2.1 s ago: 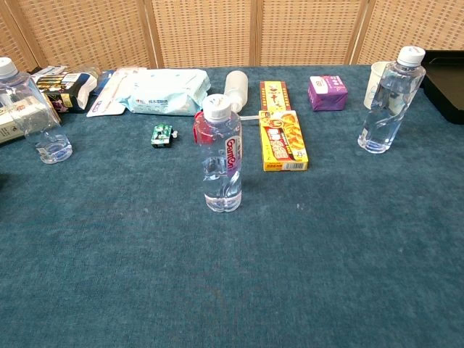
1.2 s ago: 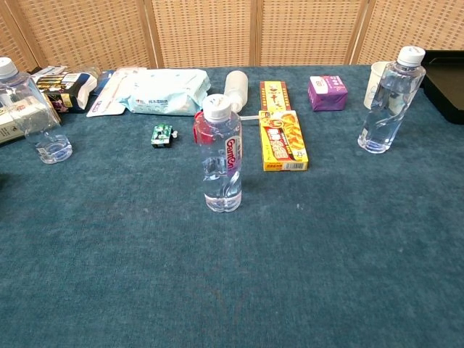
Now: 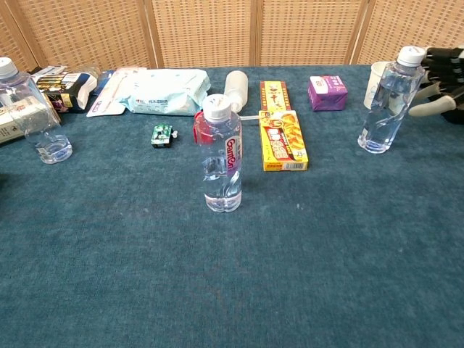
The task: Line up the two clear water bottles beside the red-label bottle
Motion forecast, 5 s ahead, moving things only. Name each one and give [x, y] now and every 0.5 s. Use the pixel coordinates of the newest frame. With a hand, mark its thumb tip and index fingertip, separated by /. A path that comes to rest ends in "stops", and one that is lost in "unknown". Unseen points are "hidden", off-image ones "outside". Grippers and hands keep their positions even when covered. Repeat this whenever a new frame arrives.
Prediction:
clear bottle filled with water: [391, 104] [392, 104] [405, 100] [418, 91] [386, 97] [347, 110] [343, 127] [342, 134] [341, 141] [336, 149] [339, 157]
right robot hand: [410, 112]/[406, 60] [385, 112]/[375, 69] [379, 97]/[375, 82] [383, 80]/[386, 73] [347, 91]/[351, 81] [309, 104]/[314, 93] [306, 120]/[312, 111] [306, 126]/[313, 118] [304, 136]/[311, 127] [300, 145]/[301, 127] [308, 151]/[294, 95]

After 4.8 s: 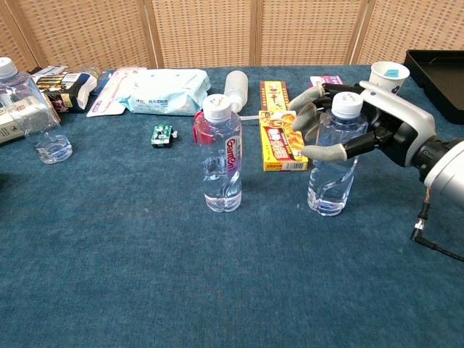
clear bottle filled with water: [336, 155] [342, 159] [342, 159] [342, 154] [334, 154] [326, 153] stops
right robot hand: [302, 151]/[289, 107] [316, 151]/[303, 76] [334, 165]/[318, 112] [331, 154]/[327, 124] [322, 156]/[317, 126] [322, 153]/[312, 88] [359, 137]/[344, 48] [407, 111]/[385, 9] outside outside outside

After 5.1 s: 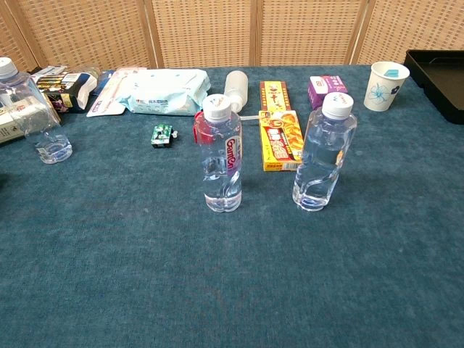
empty clear bottle: [31, 113] [31, 113] [31, 113] [33, 113] [30, 97] [56, 112] [108, 136] [125, 149] [128, 157] stops
left robot hand: outside outside [25, 136]/[30, 74] [31, 130]/[38, 94] [28, 115]/[30, 82] [51, 133]/[59, 88] [100, 157]/[112, 111] [117, 169]/[129, 124] [120, 176]/[130, 130] [121, 178]/[135, 126] [105, 175]/[131, 103]

